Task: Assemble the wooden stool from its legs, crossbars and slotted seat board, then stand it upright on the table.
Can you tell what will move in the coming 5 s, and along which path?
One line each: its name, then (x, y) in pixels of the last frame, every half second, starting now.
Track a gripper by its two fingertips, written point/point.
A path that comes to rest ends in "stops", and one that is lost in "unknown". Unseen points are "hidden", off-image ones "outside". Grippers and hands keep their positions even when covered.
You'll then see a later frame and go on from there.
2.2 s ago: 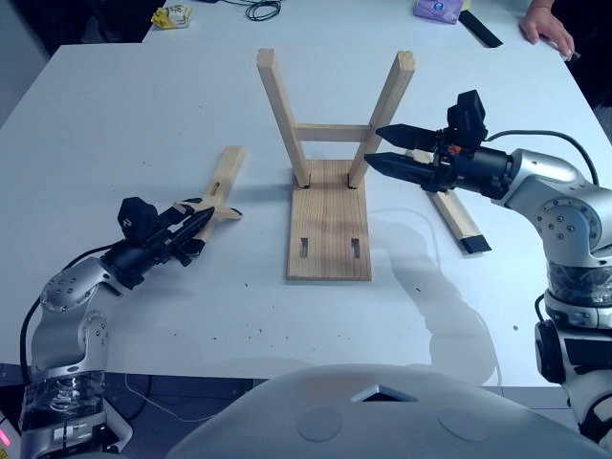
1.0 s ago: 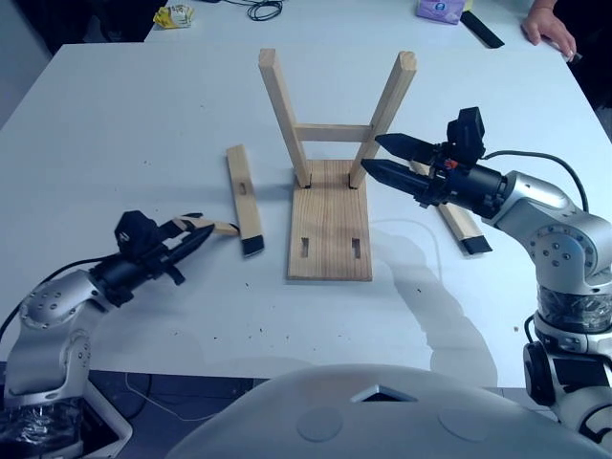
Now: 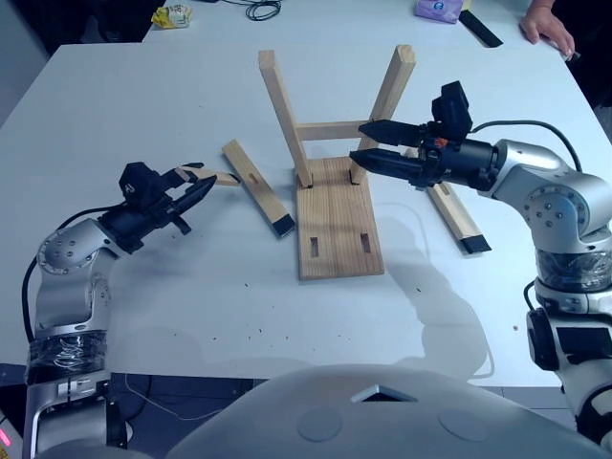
short wooden crossbar: (208, 176) (217, 174) (221, 171) (253, 207) (272, 216) (273, 210) (264, 202) (271, 206) (279, 209) (285, 211) (288, 212)
wooden leg with black tip: (258, 187) (258, 187) (261, 184) (294, 220) (302, 234) (302, 237) (303, 238) (305, 241) (308, 244) stops
slotted seat board with two legs and crossbar attached: (338, 173) (338, 173) (338, 173) (354, 175) (358, 176) stops
left gripper: (204, 164)/(217, 176) (212, 161)/(226, 173) (216, 160)/(229, 171) (247, 199)/(258, 212) (267, 207)/(275, 223) (269, 199)/(275, 217) (262, 192)/(267, 209) (271, 195)/(273, 211) (280, 198)/(279, 214) (288, 200)/(286, 216) (291, 201)/(289, 218)
right gripper: (359, 128)/(349, 154) (359, 127)/(351, 153) (357, 126)/(350, 151) (359, 130)/(351, 156) (361, 132)/(352, 157) (365, 137)/(355, 162) (370, 148)/(358, 171) (374, 158)/(358, 177) (378, 168)/(358, 183) (380, 174)/(358, 187) (381, 175)/(360, 188)

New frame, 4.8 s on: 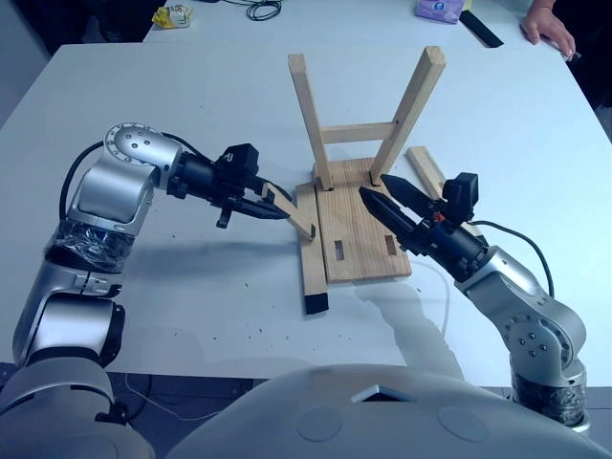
short wooden crossbar: (289, 211) (286, 213) (272, 210) (253, 190) (241, 184) (234, 188) (227, 192) (225, 182) (228, 176) (225, 173) (221, 174)
wooden leg with black tip: (311, 248) (311, 248) (294, 243) (268, 221) (253, 215) (247, 219) (241, 224) (242, 216) (242, 207) stops
left gripper: (292, 200)/(290, 216) (290, 203)/(287, 220) (275, 200)/(272, 216) (258, 182)/(252, 197) (248, 177)/(243, 193) (243, 181)/(239, 200) (239, 186)/(235, 208) (236, 168)/(240, 195) (205, 128)/(228, 152) (162, 97)/(195, 99) (165, 62)/(202, 61)
right gripper: (381, 175)/(360, 187) (382, 176)/(360, 188) (383, 177)/(361, 187) (387, 190)/(363, 195) (389, 197)/(364, 200) (390, 198)/(366, 202) (392, 200)/(368, 203) (394, 185)/(372, 193) (388, 172)/(369, 183) (373, 155)/(357, 168) (360, 156)/(344, 171)

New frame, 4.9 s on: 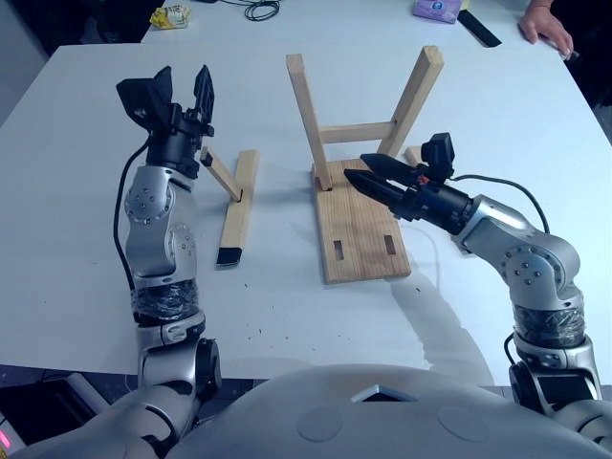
wooden leg with black tip: (239, 207) (239, 207) (244, 203) (242, 204) (242, 204) (244, 201) (236, 199) (208, 140) (177, 67) (219, 46) (296, 58)
left gripper: (169, 66)/(205, 65) (147, 46)/(190, 43) (203, 121)/(232, 118) (158, 138)/(193, 137) (209, 198)/(246, 196) (228, 207)/(262, 206) (220, 203)/(247, 203) (185, 129)/(216, 129) (145, 37)/(181, 37) (193, 18)/(229, 28) (280, 47)/(313, 72)
right gripper: (361, 156)/(344, 170) (360, 158)/(343, 172) (362, 156)/(345, 171) (370, 167)/(352, 185) (374, 170)/(355, 187) (374, 167)/(354, 184) (372, 168)/(351, 183) (379, 121)/(358, 136) (389, 62)/(368, 79) (382, 22)/(362, 32) (364, 0)/(349, 0)

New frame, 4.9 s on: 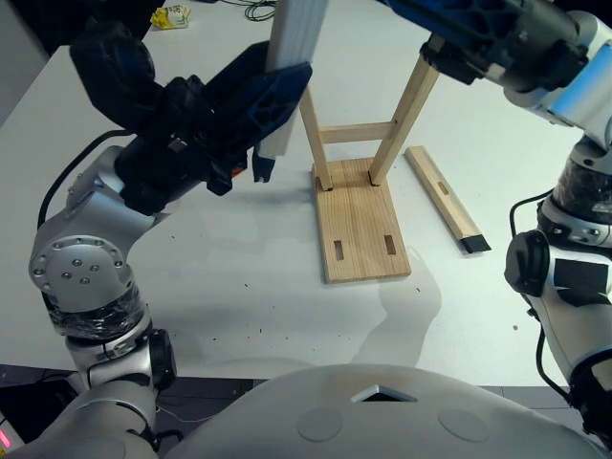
short wooden crossbar: hidden (249, 5) (249, 5) (244, 11) (244, 15) (248, 22) (258, 28) (335, 13) (318, 51) (333, 138) (347, 219)
wooden leg with black tip: (292, 57) (312, 59) (328, 55) (344, 65) (348, 69) (353, 77) (363, 88) (378, 75) (409, 94) (411, 149) (417, 201)
left gripper: (277, 42)/(312, 65) (289, 69)/(319, 99) (306, 72)/(337, 95) (318, 87)/(350, 112) (321, 93)/(352, 122) (322, 102)/(351, 135) (323, 115)/(346, 152) (322, 88)/(333, 127) (250, 119)/(274, 156) (245, 134)/(271, 163) (241, 144)/(268, 166)
right gripper: (368, 0)/(349, 0) (349, 0)/(349, 0) (342, 21)/(346, 0) (359, 19)/(349, 0) (356, 19)/(347, 0) (347, 20)/(348, 11) (340, 32)/(353, 44) (384, 13)/(388, 18) (395, 43)/(404, 62) (389, 124)/(393, 150) (385, 196)/(388, 229)

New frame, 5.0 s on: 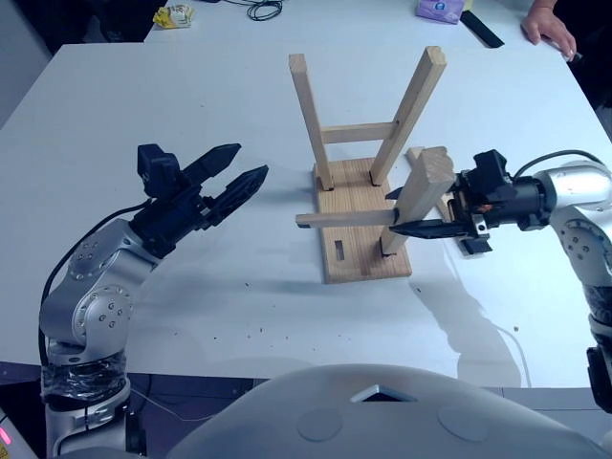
short wooden crossbar: (347, 219) (355, 217) (340, 212) (347, 205) (350, 213) (338, 206) (337, 206) (339, 200) (343, 194) (346, 187) (346, 187)
wooden leg with black tip: (417, 201) (422, 199) (406, 198) (415, 202) (420, 214) (403, 205) (402, 205) (404, 199) (408, 192) (411, 185) (411, 185)
slotted seat board with two legs and crossbar attached: (362, 176) (362, 176) (357, 172) (354, 171) (354, 171) (347, 167) (344, 167) (345, 163) (348, 157) (350, 152) (350, 152)
left gripper: (241, 144)/(268, 166) (237, 150)/(265, 169) (240, 140)/(267, 160) (237, 142)/(264, 162) (237, 151)/(264, 170) (238, 158)/(267, 174) (240, 155)/(270, 172) (222, 159)/(252, 170) (198, 166)/(228, 167) (174, 172)/(205, 165) (147, 176)/(177, 162)
right gripper: (385, 196)/(388, 229) (391, 194)/(395, 226) (378, 193)/(379, 223) (388, 194)/(386, 222) (390, 205)/(387, 234) (376, 199)/(374, 227) (375, 198)/(372, 226) (396, 189)/(388, 212) (422, 178)/(409, 196) (447, 166)/(429, 179) (451, 181)/(427, 188)

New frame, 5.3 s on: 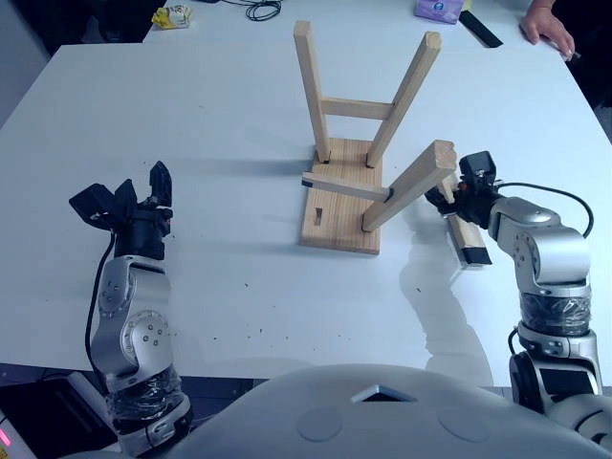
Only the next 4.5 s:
wooden leg with black tip: (460, 208) (460, 208) (445, 208) (447, 195) (496, 49) (432, 35) (399, 50) (381, 65) (373, 78) (368, 86)
left gripper: (130, 179)/(160, 161) (139, 186)/(170, 170) (112, 108)/(151, 92) (117, 71)/(158, 56) (173, 30)/(206, 19) (217, 5)/(254, 3) (260, 0)/(296, 0) (304, 0)/(337, 0) (321, 0)/(353, 0) (325, 0)/(355, 2)
right gripper: (453, 189)/(426, 193) (465, 202)/(435, 206) (453, 199)/(427, 202) (456, 188)/(433, 190) (498, 32)/(509, 33) (415, 0)/(407, 0) (381, 1)/(364, 17) (368, 3)/(346, 38) (364, 27)/(340, 63) (362, 39)/(339, 77)

